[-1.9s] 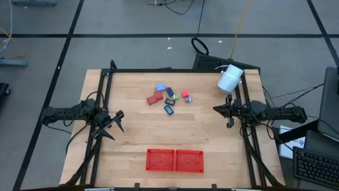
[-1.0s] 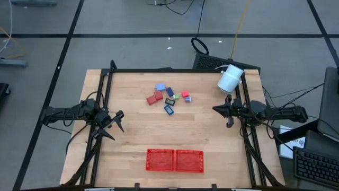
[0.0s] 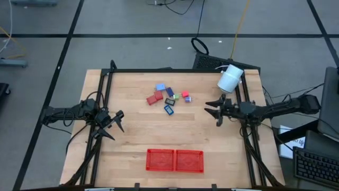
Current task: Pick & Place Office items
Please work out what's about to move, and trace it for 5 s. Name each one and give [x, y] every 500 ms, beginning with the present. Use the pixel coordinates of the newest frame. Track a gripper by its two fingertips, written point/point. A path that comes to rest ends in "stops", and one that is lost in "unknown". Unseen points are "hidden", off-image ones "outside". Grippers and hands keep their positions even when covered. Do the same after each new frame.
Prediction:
robot's right gripper: [204, 108]/[205, 103] [194, 105]/[198, 98] [188, 102]/[191, 94] [187, 106]/[189, 98] [185, 108]/[187, 101] stops

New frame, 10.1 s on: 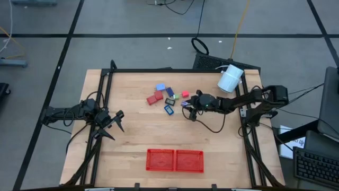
small purple sharpener: [185, 104] [184, 108] [184, 113] [183, 120] [183, 133] [187, 148] [191, 158] [192, 162] stops
robot's right gripper: [183, 107]/[184, 102] [183, 110]/[184, 105] [182, 114]/[182, 109] [181, 122]/[182, 117] [182, 137]/[182, 132] [187, 152]/[186, 146] [191, 163]/[189, 158] [195, 164]/[193, 159] stops

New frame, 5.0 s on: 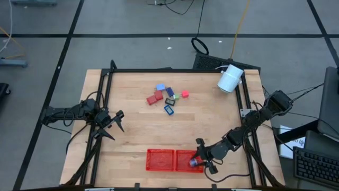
robot's right gripper: [194, 166]/[192, 159] [194, 166]/[192, 158] [194, 165]/[191, 157] [188, 156]/[186, 148] [182, 142]/[182, 135] [179, 128]/[179, 121] [179, 115]/[180, 109] [180, 102]/[181, 96] [182, 95]/[185, 90] [188, 95]/[190, 90] [191, 100]/[193, 94]

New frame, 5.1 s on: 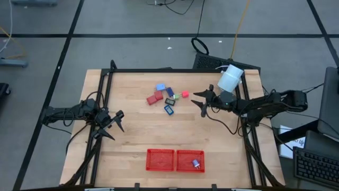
robot's right gripper: [191, 100]/[193, 94] [191, 100]/[193, 94] [188, 102]/[191, 94] [185, 100]/[188, 92] [183, 96]/[185, 88] [184, 103]/[186, 95] [181, 104]/[184, 97] stops

